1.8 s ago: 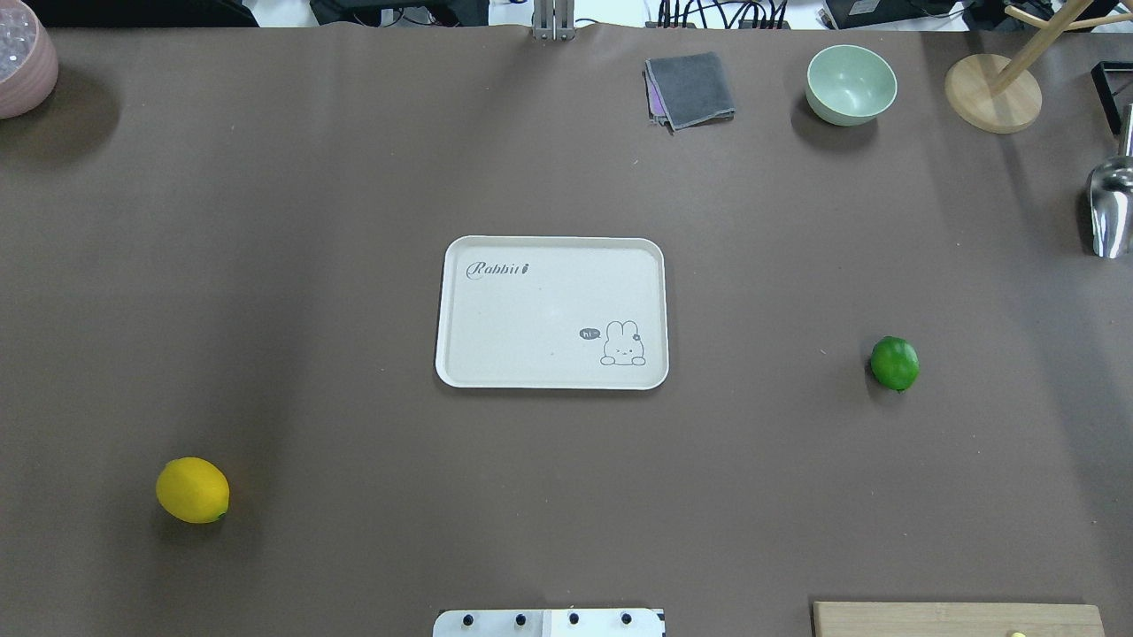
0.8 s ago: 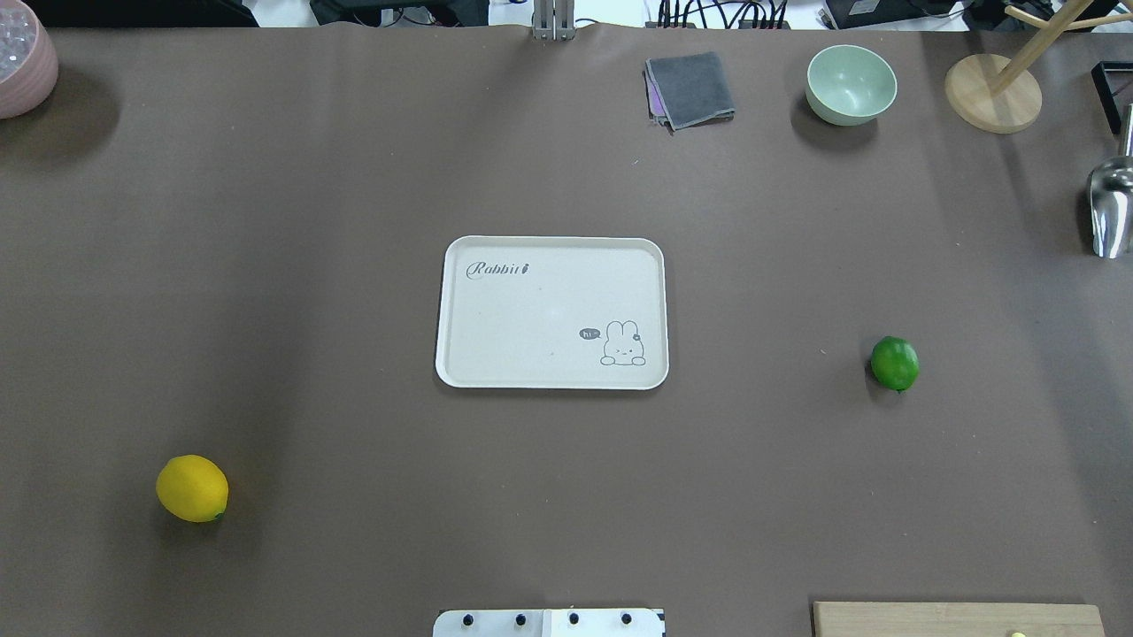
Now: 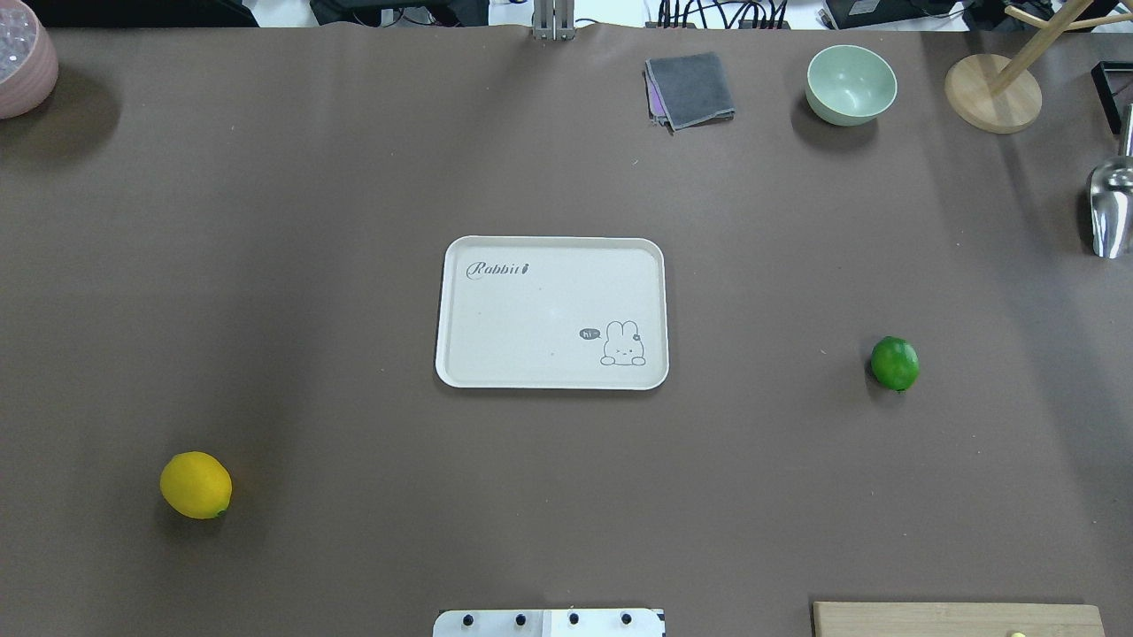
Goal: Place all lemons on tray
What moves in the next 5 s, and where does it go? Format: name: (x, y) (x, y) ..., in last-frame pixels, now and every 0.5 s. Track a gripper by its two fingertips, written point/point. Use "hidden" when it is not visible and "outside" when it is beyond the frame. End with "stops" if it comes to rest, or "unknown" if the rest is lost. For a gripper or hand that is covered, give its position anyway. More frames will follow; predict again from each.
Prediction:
yellow lemon: (196, 485) (196, 485) (196, 485) (196, 485) (196, 485) (196, 485) (211, 480) (220, 472) (239, 447) (301, 393) (363, 339)
robot's left gripper: outside outside (42, 323)/(106, 289) (122, 420)/(189, 378) (143, 476)/(210, 432) (153, 504)/(219, 460) (162, 505)/(225, 461) (199, 483)/(243, 447) (211, 454)/(254, 415) (272, 391)/(312, 352) (344, 345)/(385, 309)
robot's right gripper: outside outside outside outside (1056, 244)/(1125, 248) (1031, 240)/(1101, 244) (1018, 237)/(1087, 242) (1008, 234)/(1076, 238) (973, 243)/(1042, 243) (906, 287)/(973, 288) (865, 334)/(930, 332)

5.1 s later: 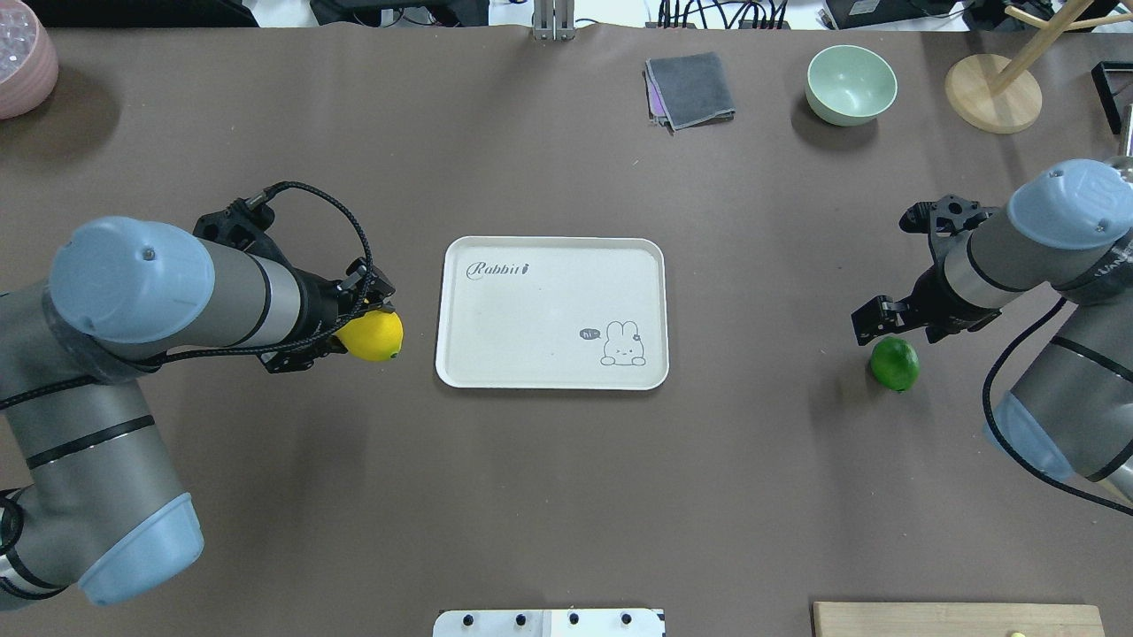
yellow lemon: (370, 333) (391, 322) (411, 311) (418, 311) (434, 308) (454, 309) (475, 311) (484, 313) stops
green lime: (894, 363) (892, 364) (888, 361) (860, 326) (820, 302) (757, 288) (695, 275) (638, 277) (615, 293) (601, 302) (599, 301)
robot's left gripper: (346, 342)/(387, 307) (370, 325)/(412, 292) (387, 319)/(428, 286) (394, 318)/(436, 287) (434, 306)/(473, 278) (459, 320)/(498, 294) (466, 321)/(513, 292) (430, 276)/(490, 246) (343, 224)/(408, 202) (280, 185)/(347, 170) (159, 156)/(228, 153)
robot's right gripper: (863, 339)/(928, 336) (867, 360)/(929, 356) (868, 360)/(908, 358) (835, 316)/(872, 316) (770, 282)/(807, 283) (712, 266)/(749, 269) (674, 258)/(711, 261) (620, 271)/(657, 273) (595, 297)/(630, 298) (577, 276)/(639, 280) (690, 190)/(752, 195)

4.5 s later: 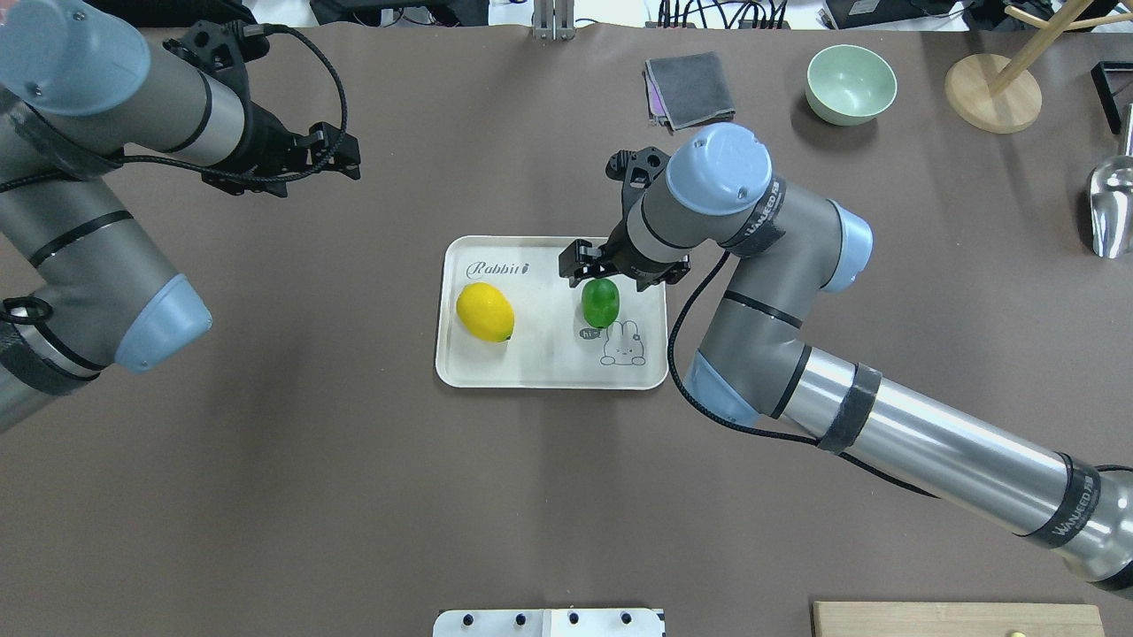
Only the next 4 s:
robot's left gripper: (278, 184)/(345, 169) (156, 156)/(226, 153) (60, 177)/(129, 176) outside outside outside outside stops
robot's right gripper: (578, 274)/(640, 278) (695, 188)/(757, 193) (930, 156)/(989, 151) (1114, 187)/outside outside outside outside stops

